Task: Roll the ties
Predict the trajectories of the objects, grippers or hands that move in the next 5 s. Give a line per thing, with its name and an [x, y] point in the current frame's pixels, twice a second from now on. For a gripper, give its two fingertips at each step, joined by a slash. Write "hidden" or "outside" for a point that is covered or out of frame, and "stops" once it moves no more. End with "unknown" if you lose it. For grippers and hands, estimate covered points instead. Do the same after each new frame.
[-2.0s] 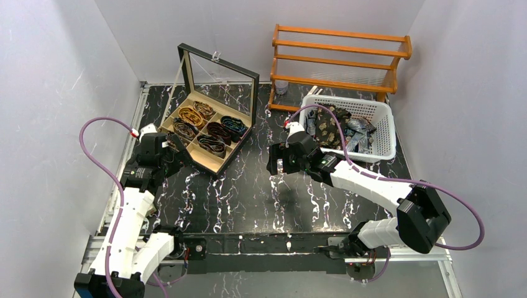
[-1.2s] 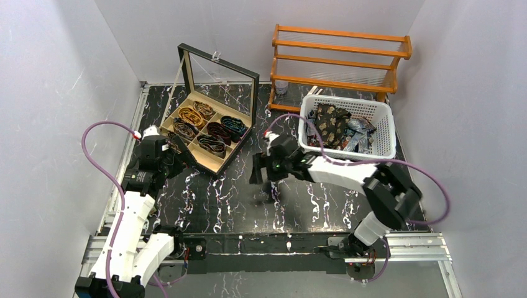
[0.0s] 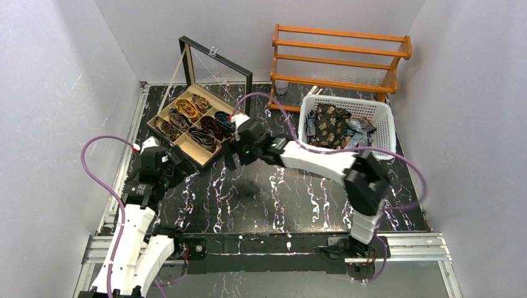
dark floral tie: [330, 125] [330, 125] [330, 125] [333, 115] [317, 95] [256, 110] [252, 183] [272, 202] [272, 202] [274, 204] [271, 198]
left gripper: [178, 152]/[190, 170] [187, 145]/[200, 170] [188, 145]/[201, 169] [189, 145]/[201, 169] [188, 145]/[201, 169] [187, 146]/[200, 170] [191, 152]/[201, 174] [221, 182]/[213, 193] [226, 198]/[219, 205] stops
right gripper: [229, 169]/[244, 164] [325, 112]/[336, 117] [328, 116]/[335, 119] [336, 94]/[340, 97] [318, 84]/[322, 88] [256, 98]/[259, 102] [273, 160]/[278, 164] [305, 184]/[322, 188] [251, 205]/[267, 216] [247, 215]/[264, 223] [265, 195]/[276, 202]

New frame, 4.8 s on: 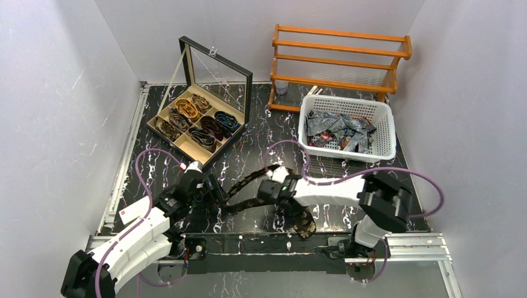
dark floral tie: [274, 202] [263, 190] [276, 189] [283, 189] [287, 189] [287, 189] [284, 191] [273, 195] [266, 197] [265, 197] [261, 194]
left gripper: [227, 198]/[221, 204] [225, 194]/[219, 202] [223, 190]/[217, 198] [222, 191]/[217, 198] [222, 192]/[218, 198] [220, 195]/[216, 200] [212, 194]/[209, 198] [204, 185]/[200, 191] [198, 180]/[195, 188] stops
right gripper: [260, 198]/[273, 204] [276, 188]/[282, 199] [303, 188]/[307, 197] [310, 180]/[319, 188] [294, 177]/[302, 190] [271, 166]/[279, 182] [264, 163]/[272, 173] [251, 180]/[259, 185] [275, 179]/[289, 179] [299, 189]/[315, 194] [307, 204]/[317, 207]

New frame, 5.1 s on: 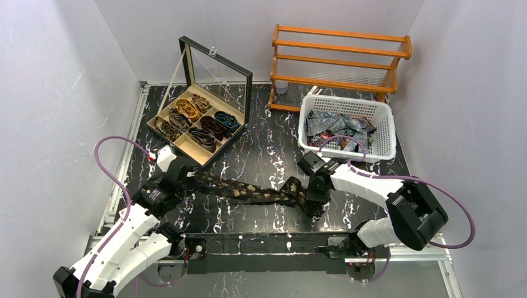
dark floral tie: [259, 193] [264, 184] [270, 181] [278, 191] [280, 193] [279, 193] [278, 193] [277, 199] [276, 207] [281, 191] [282, 190]
left gripper: [199, 179]/[197, 185] [193, 179]/[191, 185] [192, 179]/[189, 186] [208, 181]/[197, 194] [211, 183]/[198, 197] [206, 182]/[194, 197] [203, 182]/[192, 198] [204, 182]/[192, 197] [205, 183]/[193, 197] [208, 180]/[196, 194] [208, 179]/[197, 193]
right gripper: [309, 207]/[315, 210] [320, 181]/[326, 185] [329, 171]/[336, 175] [298, 175]/[312, 176] [276, 184]/[289, 187] [244, 198]/[256, 203] [236, 207]/[246, 213] [241, 208]/[250, 212] [249, 208]/[256, 208] [250, 178]/[261, 177] [245, 190]/[257, 195]

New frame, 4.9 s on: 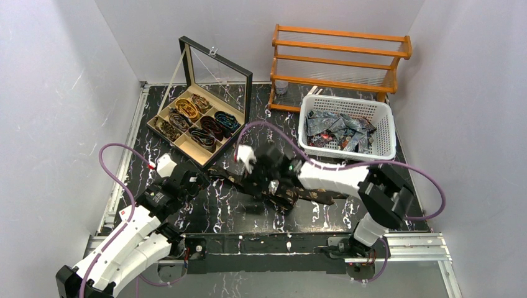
right gripper: [245, 189]/[257, 193] [243, 201]/[255, 205] [241, 195]/[252, 199] [241, 194]/[251, 195] [242, 189]/[251, 191] [240, 174]/[252, 183] [235, 183]/[248, 191] [235, 182]/[249, 189] [237, 183]/[248, 188] [235, 181]/[248, 190] [235, 188]/[248, 196]

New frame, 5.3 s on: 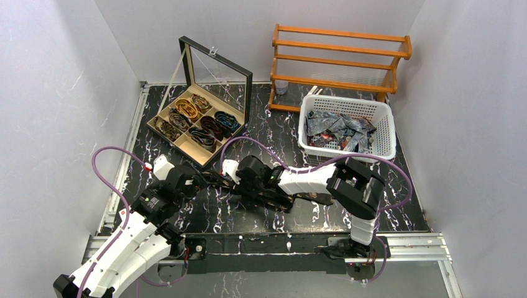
dark floral tie: [279, 192] [272, 198] [267, 200] [265, 200] [266, 200] [276, 199] [285, 198] stops
left gripper: [207, 182]/[195, 195] [202, 178]/[188, 197] [201, 178]/[185, 198] [215, 184]/[201, 198] [230, 189]/[217, 196] [229, 188]/[217, 194] [228, 187]/[216, 194] [222, 182]/[211, 192] [218, 180]/[207, 191] [214, 180]/[204, 190] [211, 180]/[201, 189]
right gripper: [236, 192]/[248, 198] [230, 199]/[239, 201] [228, 185]/[237, 186] [259, 184]/[272, 187] [292, 195]/[308, 200] [305, 192]/[319, 196] [296, 183]/[309, 185] [271, 199]/[285, 203] [263, 203]/[274, 206] [256, 200]/[265, 201] [250, 197]/[256, 196]

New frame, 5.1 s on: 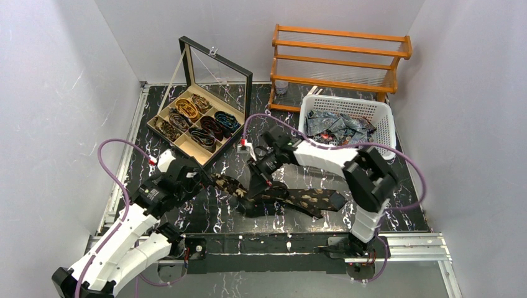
left gripper: [210, 179]/[201, 189] [217, 186]/[208, 194] [230, 183]/[219, 194] [236, 182]/[225, 194] [232, 183]/[223, 193] [225, 183]/[218, 190] [217, 175]/[205, 187] [214, 178]/[203, 190] stops
right gripper: [249, 196]/[254, 195] [248, 196]/[252, 196] [248, 198]/[253, 197] [246, 195]/[251, 194] [247, 194]/[252, 193] [249, 195]/[254, 194] [261, 181]/[272, 182] [258, 175]/[272, 172] [260, 177]/[274, 178] [283, 184]/[299, 188] [297, 189]/[314, 193]

